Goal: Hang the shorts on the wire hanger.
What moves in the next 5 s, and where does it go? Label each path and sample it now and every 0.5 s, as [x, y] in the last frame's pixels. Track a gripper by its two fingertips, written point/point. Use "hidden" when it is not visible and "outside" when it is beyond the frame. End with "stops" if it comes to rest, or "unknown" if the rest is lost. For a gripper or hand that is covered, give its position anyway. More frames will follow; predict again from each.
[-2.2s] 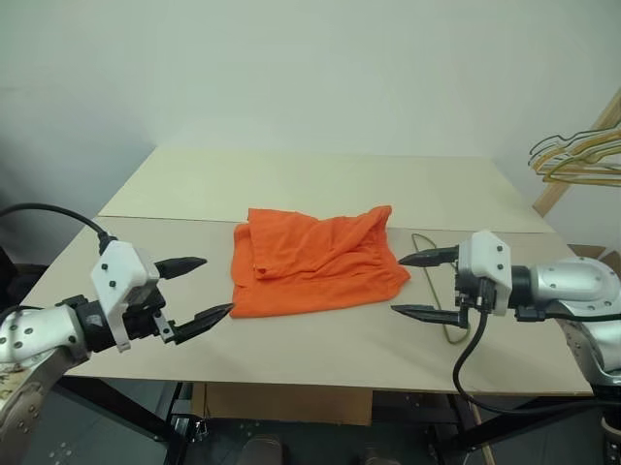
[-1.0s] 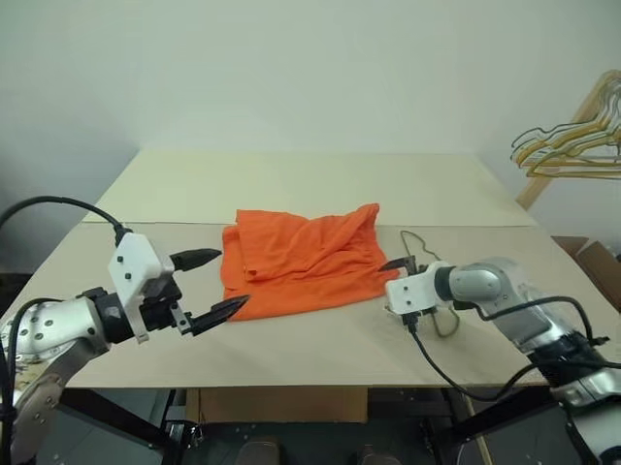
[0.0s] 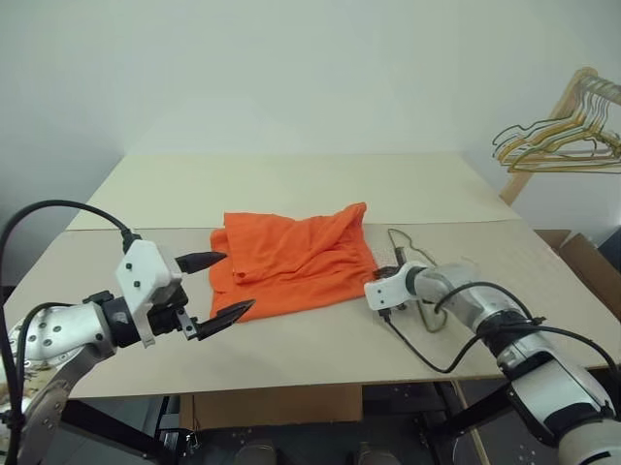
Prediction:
orange shorts: [292, 263] [296, 266] [300, 269] [302, 272] [295, 274] [288, 245] [286, 100] [298, 204] [279, 273] [279, 298] [281, 310]
green wire hanger: [423, 277] [423, 276] [422, 276] [420, 275] [415, 274] [416, 274] [418, 269] [407, 270] [404, 284] [403, 283] [409, 284]
left gripper: [228, 255]/[255, 300] [233, 267]/[252, 301] [238, 282]/[248, 301] [238, 294]/[240, 301] [223, 290]/[223, 294] [217, 217]/[218, 221] [201, 41]/[203, 44] [238, 204]/[238, 209] [219, 340]/[218, 348] [216, 379]/[211, 393] [214, 339]/[209, 383]
right gripper: [372, 274]/[374, 282] [376, 278]/[378, 283] [383, 283]/[385, 287] [387, 287]/[388, 292] [378, 284]/[380, 289] [381, 209]/[381, 213] [396, 42]/[394, 46] [381, 201]/[380, 209] [374, 288]/[376, 294] [382, 311]/[385, 324] [403, 309]/[402, 344]

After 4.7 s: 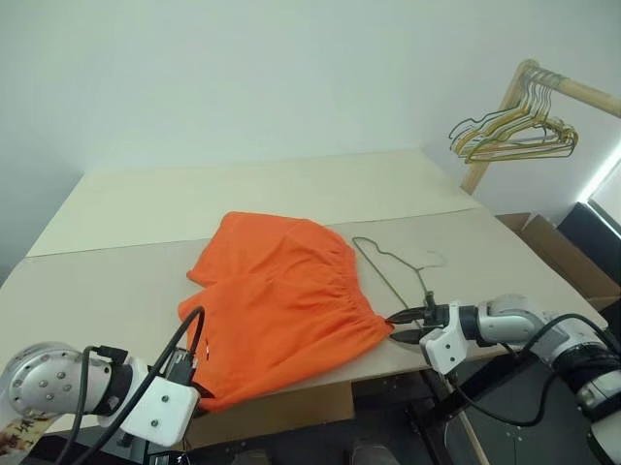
orange shorts: [279, 308] [282, 312] [275, 314] [269, 317] [270, 317] [264, 320] [259, 323] [256, 325] [253, 325] [251, 325] [258, 322]
green wire hanger: [403, 283] [412, 285] [404, 281] [401, 279] [421, 270] [411, 219] [360, 210] [330, 210] [324, 208] [315, 210] [315, 228]
left gripper: [214, 395]/[209, 411] [214, 301]/[209, 365] [269, 235]/[280, 289] [271, 242]/[282, 292] [272, 245]/[282, 295] [271, 218]/[285, 267] [278, 218]/[287, 260] [283, 235]/[286, 268] [283, 245]/[285, 262] [277, 256]/[277, 261] [268, 263]/[269, 268]
right gripper: [385, 320]/[389, 336] [414, 302]/[411, 349] [466, 285]/[439, 309] [441, 294]/[421, 309] [437, 304]/[434, 309] [444, 270]/[442, 275] [412, 220]/[411, 226] [391, 198]/[391, 205] [390, 197]/[389, 206] [387, 205]/[386, 223] [379, 209]/[375, 252]

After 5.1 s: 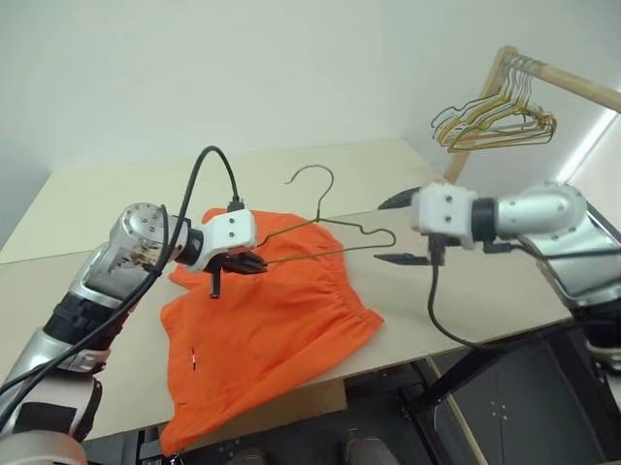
orange shorts: [260, 321] [273, 314] [275, 314] [277, 313] [276, 313] [275, 313] [278, 312] [282, 310] [277, 312] [271, 313] [268, 314]
green wire hanger: [316, 232] [321, 234] [338, 242] [357, 252] [419, 275] [441, 294] [431, 294] [428, 287] [419, 294] [402, 298] [387, 296]
left gripper: [267, 264]/[268, 269] [266, 264]/[267, 271] [271, 246]/[272, 268] [277, 223]/[279, 264] [275, 220]/[279, 268] [289, 241]/[289, 294] [284, 255]/[284, 308] [283, 257]/[284, 310] [282, 257]/[282, 310] [280, 258]/[280, 312] [273, 262]/[275, 316]
right gripper: [377, 207]/[373, 256] [370, 235]/[374, 275] [384, 260]/[385, 288] [402, 289]/[402, 301] [444, 341]/[443, 345] [446, 359]/[445, 364] [442, 364]/[441, 369] [439, 355]/[439, 358] [436, 362]/[436, 366] [426, 365]/[426, 369] [409, 361]/[409, 364]

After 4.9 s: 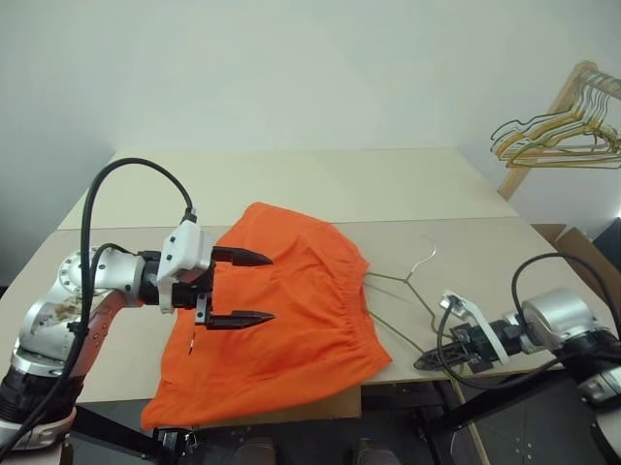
orange shorts: [269, 315] [265, 313] [266, 311] [264, 309] [266, 307] [259, 307] [251, 311] stops
green wire hanger: [390, 297] [375, 292] [375, 282] [367, 278] [355, 266] [337, 253] [323, 249] [315, 249] [309, 251] stops
left gripper: [274, 262]/[276, 316] [272, 262]/[274, 316] [269, 264]/[271, 320] [267, 267]/[268, 323] [268, 257]/[268, 312] [262, 202]/[264, 258] [265, 205]/[256, 252] [268, 232]/[255, 266] [262, 246]/[260, 256] stops
right gripper: [414, 362]/[414, 366] [389, 354]/[390, 357] [383, 337]/[384, 341] [371, 326]/[372, 330] [364, 318]/[365, 321] [367, 294]/[366, 298] [369, 283]/[367, 287] [370, 284]/[369, 288] [368, 281]/[366, 285] [382, 266]/[373, 289] [435, 249]/[410, 275]

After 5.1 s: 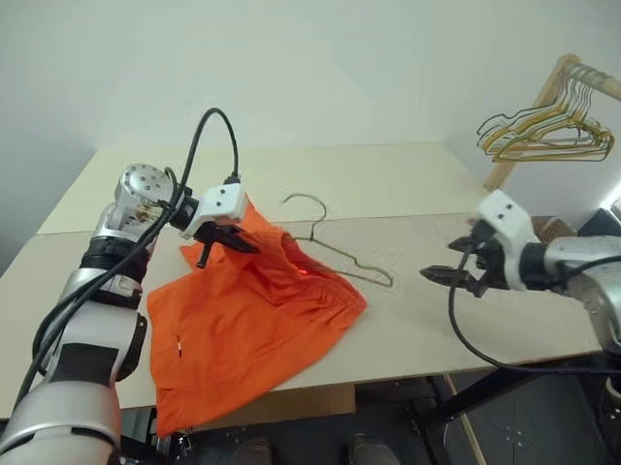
orange shorts: [247, 314] [243, 312] [243, 310] [243, 310] [276, 323] [293, 322] [294, 326] [296, 330] stops
green wire hanger: [307, 249] [316, 221] [312, 215] [312, 215] [292, 239] [284, 262] [295, 266] [305, 271] stops
left gripper: [259, 249]/[259, 253] [266, 231]/[266, 234] [262, 227]/[262, 231] [262, 227]/[262, 231] [243, 243]/[243, 247] [232, 260]/[231, 264] [244, 262]/[243, 266] [257, 264]/[255, 268] [259, 264]/[257, 268] [258, 264]/[256, 268] [252, 257]/[249, 271]
right gripper: [447, 245]/[419, 271] [410, 305]/[390, 325] [349, 304]/[331, 313] [328, 305]/[327, 308] [369, 297]/[369, 301] [388, 293]/[388, 296] [404, 276]/[398, 293] [421, 260]/[408, 290] [343, 245]/[330, 279] [311, 254]/[305, 267] [308, 261]/[306, 265]

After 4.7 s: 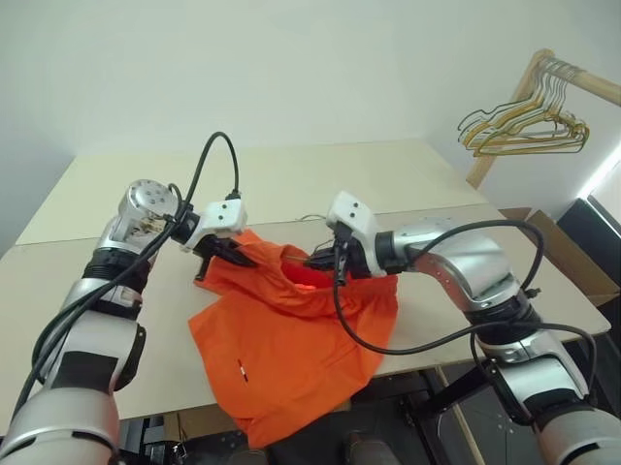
orange shorts: [292, 331] [293, 330] [293, 329] [293, 329] [292, 329] [297, 325] [307, 318] [316, 311] [323, 312] [321, 314] [318, 315]
green wire hanger: [306, 272] [310, 272] [313, 271] [316, 271] [320, 272] [326, 266] [332, 254] [337, 242] [342, 242] [336, 243] [332, 247]
left gripper: [257, 264]/[256, 267] [249, 252]/[245, 273] [242, 241]/[234, 278] [233, 261]/[229, 276] [228, 265]/[227, 268] [223, 261]/[223, 267] [220, 256]/[222, 269] [218, 252]/[221, 270] [241, 224]/[236, 258] [270, 246]/[267, 261] [285, 259]/[283, 262]
right gripper: [305, 261]/[303, 264] [310, 261]/[308, 265] [314, 262]/[312, 265] [318, 261]/[316, 265] [323, 262]/[321, 266] [329, 256]/[327, 260] [336, 244]/[334, 248] [342, 232]/[341, 236] [347, 234]/[346, 238] [340, 235]/[339, 239] [342, 228]/[340, 242]

